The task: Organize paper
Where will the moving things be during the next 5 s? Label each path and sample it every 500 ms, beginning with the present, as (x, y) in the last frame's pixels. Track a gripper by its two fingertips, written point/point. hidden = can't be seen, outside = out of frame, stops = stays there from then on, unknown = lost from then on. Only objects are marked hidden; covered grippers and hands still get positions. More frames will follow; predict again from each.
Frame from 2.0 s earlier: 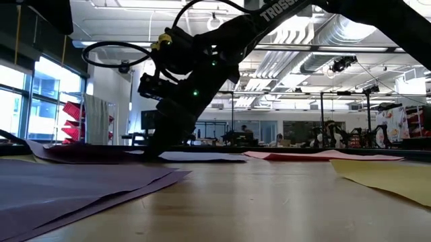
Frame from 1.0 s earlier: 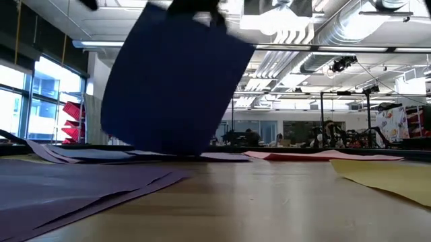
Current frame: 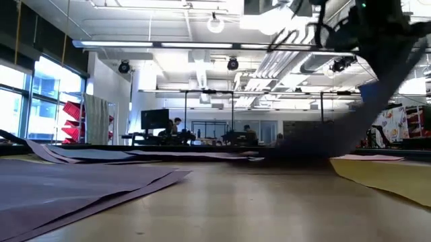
blue paper sheet: (350, 124) (370, 154) (370, 163) (366, 167) (364, 169) (364, 169) (364, 168) (364, 167) (362, 167) stops
yellow paper sheet: (394, 177) (397, 183) (397, 185) (397, 185) (395, 187) (390, 189) (388, 190) (387, 190) stops
robot's right gripper: (392, 88)/(392, 88) (419, 119)/(419, 119) outside (410, 122)/(414, 116) (398, 78)/(404, 89) outside outside (416, 96)/(416, 96) (373, 174)/(373, 174) (319, 173)/(319, 173) (336, 178)/(336, 178)

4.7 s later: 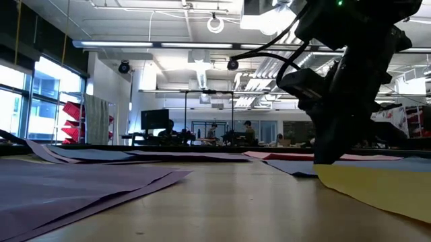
robot's left gripper: outside outside outside outside outside outside outside (188, 85)/(185, 83) (188, 154)/(183, 161) (176, 172)/(175, 173) (194, 120)/(194, 120)
robot's right gripper: (324, 175)/(324, 175) (336, 178)/(336, 178) (332, 120)/(332, 120) outside outside outside outside outside (320, 0)/(320, 0) outside outside

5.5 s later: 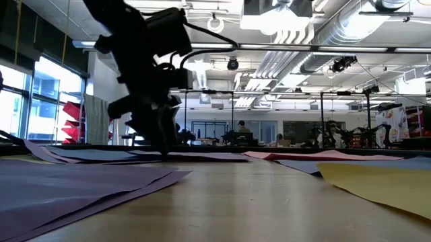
purple paper sheet: (189, 157) (185, 150) (181, 143) (174, 148) (176, 154) (183, 102) (169, 77) (128, 95) (156, 166) (189, 205) (189, 205)
blue paper sheet: (185, 158) (181, 151) (176, 144) (171, 149) (176, 156) (184, 112) (206, 134) (219, 160) stops
stack of mixed-colour paper: (88, 155) (98, 144) (108, 133) (98, 138) (88, 156) (90, 157) stops
robot's left gripper: (176, 146)/(168, 152) (168, 171)/(162, 177) (170, 147)/(170, 147) (163, 156)/(162, 156) (156, 163)/(156, 163) (177, 59)/(177, 59) (150, 54)/(150, 54) outside outside outside outside
robot's right gripper: (308, 0)/(308, 0) outside outside outside outside outside outside outside outside outside (238, 125)/(255, 136)

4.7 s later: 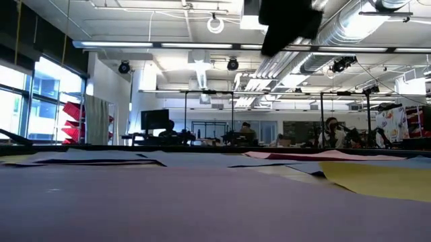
purple paper sheet: (189, 205) (189, 205) (164, 204) (139, 204) (114, 203) (102, 202) (89, 201) (82, 200) (75, 193) (67, 186) (65, 186)
robot's right gripper: (262, 33)/(266, 59) (245, 152)/(264, 160) (162, 166)/(197, 183) (179, 114)/(213, 130) (164, 224)/outside (135, 180)/(198, 205) (196, 217)/(261, 233) (111, 211)/(166, 232) (38, 160)/(88, 190) (26, 31)/(66, 71) (115, 97)/(132, 111)

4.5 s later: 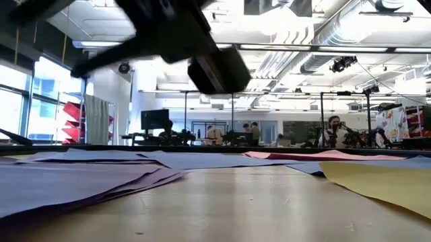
purple paper sheet: (67, 186) (65, 186) (62, 186) (62, 186) (66, 186) (67, 186) (72, 184) (74, 184) (78, 188) (86, 193) (90, 198)
stack of purple paper: (67, 192) (67, 192) (67, 192) (68, 192) (69, 192) (70, 193) (75, 195) (78, 196) (83, 197) (91, 197) (94, 199)
robot's right gripper: (26, 31)/(66, 71) (115, 97)/(132, 111) (121, 147)/(136, 156) (115, 168)/(134, 177) (132, 151)/(148, 160) (131, 170)/(132, 170) (133, 184)/(133, 184) (142, 165)/(143, 165) (52, 179)/(60, 182) (139, 208)/(139, 208) (145, 152)/(145, 152)

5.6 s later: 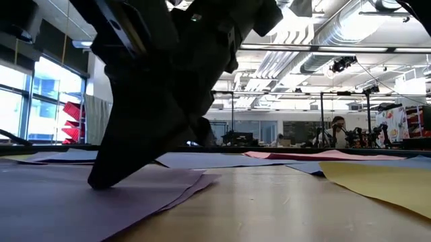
purple paper sheet: (81, 199) (73, 197) (67, 195) stops
blue paper sheet: (217, 160) (217, 160) (217, 160) (219, 160) (223, 154) (222, 108) (288, 61) (376, 90) (384, 142) (384, 147) (384, 152)
stack of purple paper: (86, 200) (79, 198) (73, 196) stops
robot's left gripper: outside outside outside outside outside (2, 7)/(2, 7) outside outside (107, 7)/(107, 7) (114, 16)/(114, 16) (111, 16)/(111, 16)
robot's right gripper: (99, 195)/(99, 195) (79, 172)/(79, 172) (154, 61)/(156, 62) (179, 150)/(180, 151) (208, 190)/(208, 188) (180, 39)/(180, 39) (299, 18)/(299, 18) (365, 75)/(365, 75) (379, 119)/(379, 119) (390, 124)/(390, 124) (399, 137)/(399, 137)

